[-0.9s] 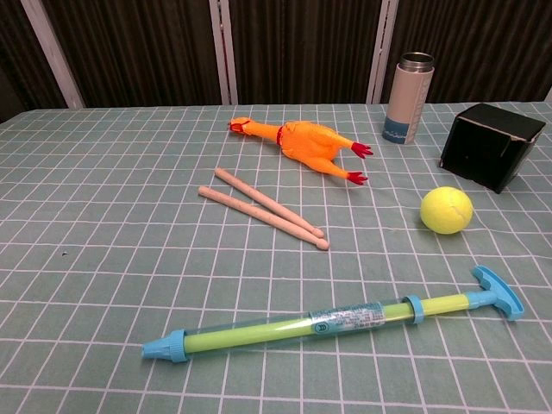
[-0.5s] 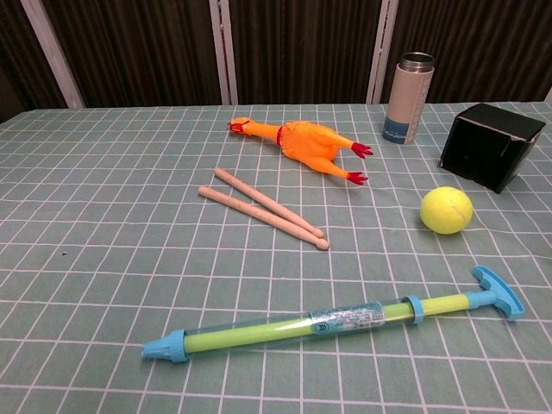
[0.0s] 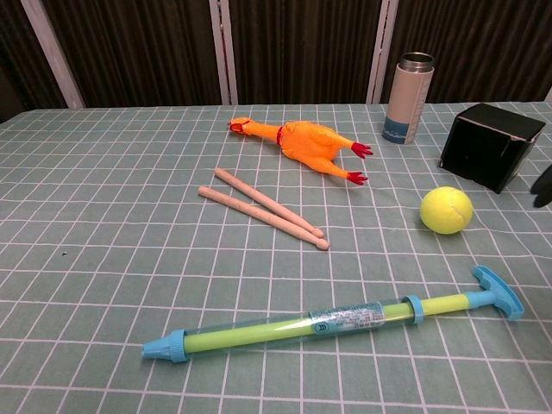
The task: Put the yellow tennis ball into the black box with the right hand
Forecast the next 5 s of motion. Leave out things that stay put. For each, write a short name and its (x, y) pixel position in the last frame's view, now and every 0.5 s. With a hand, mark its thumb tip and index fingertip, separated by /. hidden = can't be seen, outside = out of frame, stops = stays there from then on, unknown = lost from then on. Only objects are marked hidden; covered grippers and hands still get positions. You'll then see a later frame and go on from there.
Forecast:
yellow tennis ball: (446, 210) (446, 210) (446, 210) (451, 204) (462, 195) (487, 184) (498, 176) (496, 165) (488, 154) stops
black five-fingered robot hand: (550, 220)/(534, 205) (472, 226)/(449, 225) (449, 225)/(425, 230) (453, 218)/(426, 215) (458, 210)/(431, 204) (478, 201)/(449, 196) (503, 194)/(473, 191) (514, 187)/(485, 181) (514, 183)/(486, 166) (510, 184)/(481, 157) (515, 191)/(479, 156)

